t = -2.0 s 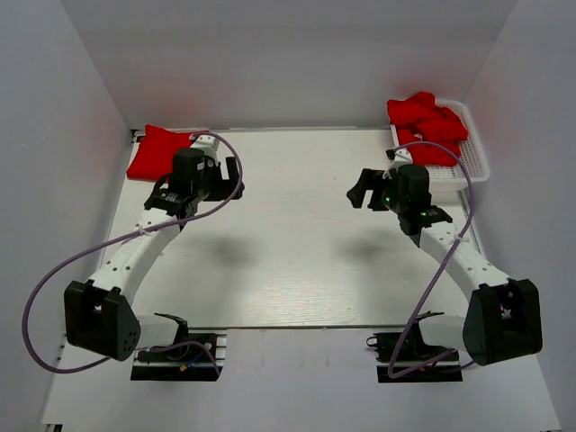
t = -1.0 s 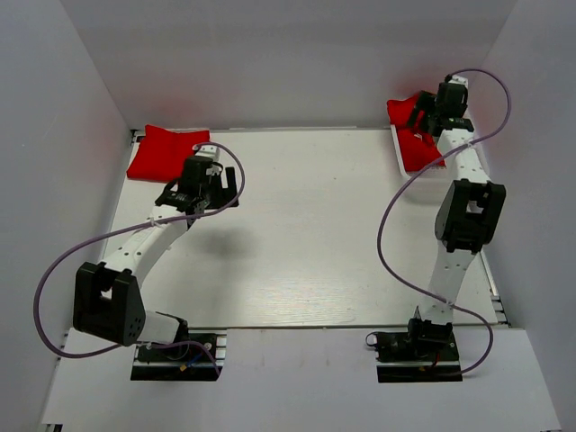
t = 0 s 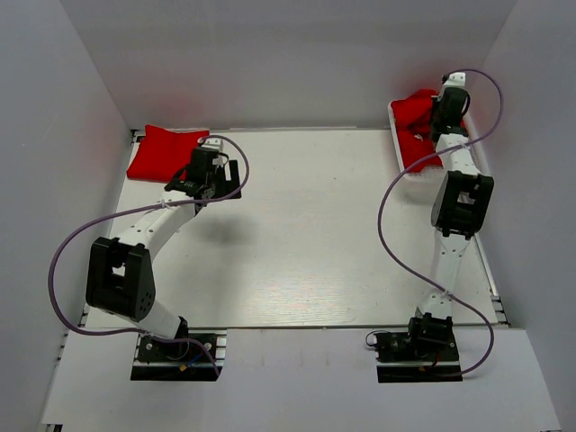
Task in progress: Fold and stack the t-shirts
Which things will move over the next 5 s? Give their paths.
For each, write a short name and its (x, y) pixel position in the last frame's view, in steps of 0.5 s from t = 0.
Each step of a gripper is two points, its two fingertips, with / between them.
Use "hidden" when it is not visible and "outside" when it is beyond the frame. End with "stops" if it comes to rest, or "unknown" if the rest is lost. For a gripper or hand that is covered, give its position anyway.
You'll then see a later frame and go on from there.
red t-shirt: (428, 112) (420, 93) (339, 149) (295, 209) (300, 227) (301, 229) (301, 229) (301, 228) (301, 226) (301, 225) (297, 222)
robot's left gripper: (208, 192)/(237, 190) (209, 192)/(237, 190) (197, 200)/(226, 195) (192, 210)/(221, 203) (204, 218)/(232, 212) (254, 209)/(278, 213) (284, 255)/(305, 266) (289, 261)/(289, 261) (291, 234)/(291, 234) (281, 229)/(281, 229) (267, 199)/(267, 199)
robot's right gripper: (442, 113)/(442, 113) (453, 41)/(453, 41) (352, 71)/(352, 71) (301, 175)/(306, 165) (292, 197)/(305, 185) (327, 183)/(352, 184) (341, 207)/(367, 212) (341, 224)/(366, 228) (332, 232)/(355, 235) (330, 242)/(350, 242) (332, 234)/(332, 234)

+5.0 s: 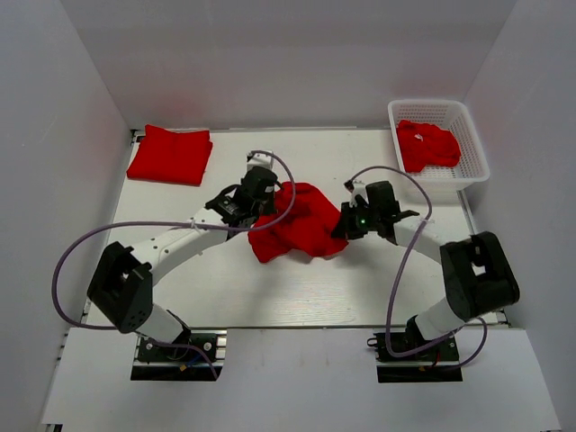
red t-shirt: (297, 222) (293, 187) (302, 135) (298, 104) (309, 103) (300, 76) (290, 155) (292, 195) (295, 204) (294, 209) (290, 216)
robot's left gripper: (267, 199)/(267, 199) (220, 148)/(220, 148) (215, 74)/(215, 74) (202, 38)/(202, 38) (207, 22)/(207, 22) (200, 21)/(200, 21) (222, 189)/(222, 189) (243, 272)/(243, 272) (224, 271)/(249, 265) (242, 182)/(267, 179) (226, 193)/(251, 190)
robot's right gripper: (332, 234)/(332, 234) (373, 154)/(373, 154) (409, 70)/(409, 70) (418, 28)/(418, 28) (407, 6)/(407, 6) (405, 9)/(405, 9) (371, 164)/(371, 164) (361, 244)/(362, 244) (370, 241)/(394, 251) (343, 236)/(363, 242) (338, 224)/(359, 233)

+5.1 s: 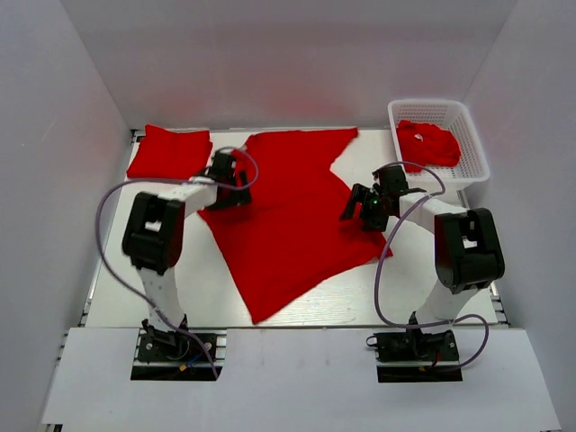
red t-shirt: (290, 217) (294, 237) (290, 240) (288, 236) (289, 219) (287, 209) stops
robot's left gripper: (221, 210)/(247, 205) (263, 278)/(286, 280) (259, 200)/(287, 201) (215, 198)/(241, 194) (214, 177)/(238, 172) (224, 159)/(246, 156) (221, 165)/(245, 162) (217, 259)/(242, 250) (208, 304)/(235, 290) (223, 306)/(230, 302) (231, 292)/(231, 292)
robot's right gripper: (341, 219)/(362, 228) (337, 187)/(358, 194) (345, 191)/(369, 194) (351, 212)/(376, 217) (356, 178)/(380, 182) (353, 158)/(376, 157) (347, 162)/(372, 159) (358, 199)/(384, 204) (366, 200)/(392, 208) (373, 207)/(399, 216) (375, 234)/(401, 244)

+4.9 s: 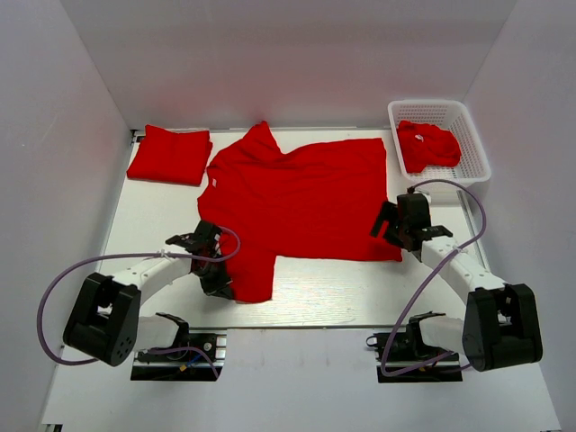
red t-shirt: (288, 209) (289, 206) (293, 202) (294, 198) (293, 191) (292, 184) (292, 180) (292, 180) (292, 180) (290, 188) (285, 220)
robot's left gripper: (232, 296)/(232, 296) (231, 284)/(231, 284) (249, 258)/(249, 258) (254, 229)/(254, 229) (248, 181)/(248, 181) (244, 158)/(244, 158) (242, 146)/(242, 146) (225, 136)/(249, 136) (225, 174)/(249, 172) (222, 212)/(245, 207) (205, 281)/(231, 268)
robot's right gripper: (374, 231)/(400, 241) (376, 246)/(402, 258) (387, 252)/(387, 252) (386, 239)/(386, 239) (386, 217)/(386, 217) (387, 194)/(387, 194) (387, 187)/(387, 187) (365, 176)/(390, 181) (351, 188)/(375, 191) (349, 205)/(372, 210) (352, 246)/(375, 253)

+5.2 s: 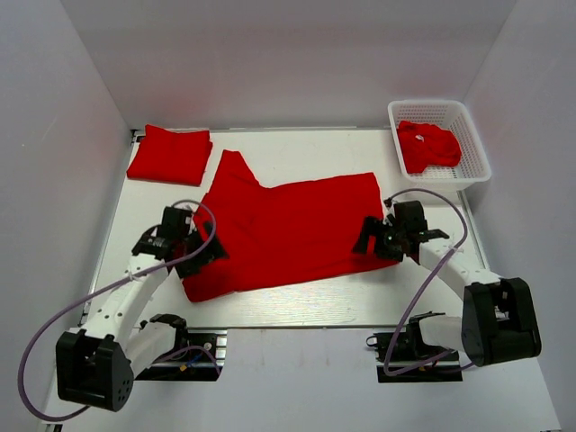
red t-shirt: (283, 232) (283, 232) (283, 232) (283, 232) (283, 232) (283, 232) (283, 233) (285, 236) (288, 243) (289, 247) (289, 249)
robot's left gripper: (201, 269)/(227, 256) (205, 166)/(231, 159) (217, 151)/(241, 148) (221, 154)/(238, 152) (232, 157)/(232, 157) (232, 158)/(232, 158) (231, 161)/(231, 161) (227, 173)/(227, 173) (219, 220)/(219, 220) (220, 264)/(220, 264) (221, 270)/(221, 270)
robot's right gripper: (353, 250)/(376, 254) (350, 190)/(374, 192) (348, 183)/(372, 184) (348, 184)/(372, 185) (351, 177)/(375, 181) (350, 173)/(374, 176) (364, 176)/(364, 176) (369, 173)/(369, 173) (373, 179)/(373, 179) (376, 186)/(376, 186) (380, 197)/(380, 197)

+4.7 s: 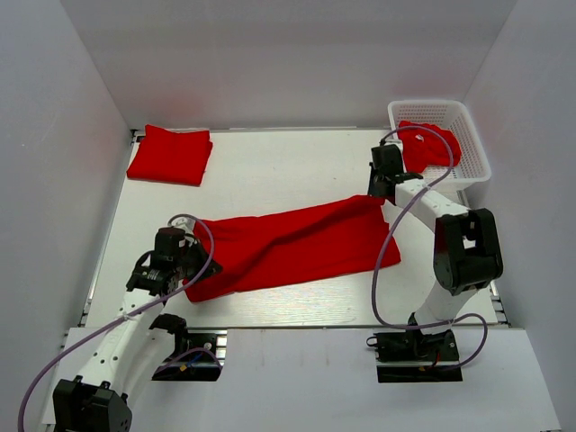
red t-shirt: (289, 248) (289, 250) (289, 251) (289, 251) (292, 226) (284, 219) stops
robot's left gripper: (221, 268)/(221, 268) (221, 274)/(221, 274) (202, 259)/(227, 246) (208, 242)/(232, 231) (220, 203)/(238, 196) (280, 143)/(298, 140) (301, 144)/(317, 142) (292, 119)/(312, 119) (246, 177)/(271, 175) (231, 289)/(255, 283) (241, 294)/(252, 291)
robot's right gripper: (379, 191)/(379, 191) (381, 208)/(381, 208) (373, 202)/(400, 209) (335, 207)/(359, 207) (347, 214)/(370, 218) (299, 282)/(311, 271) (287, 296)/(294, 280) (287, 265)/(302, 248) (304, 274)/(325, 265) (307, 303)/(326, 296) (303, 301)/(315, 298)

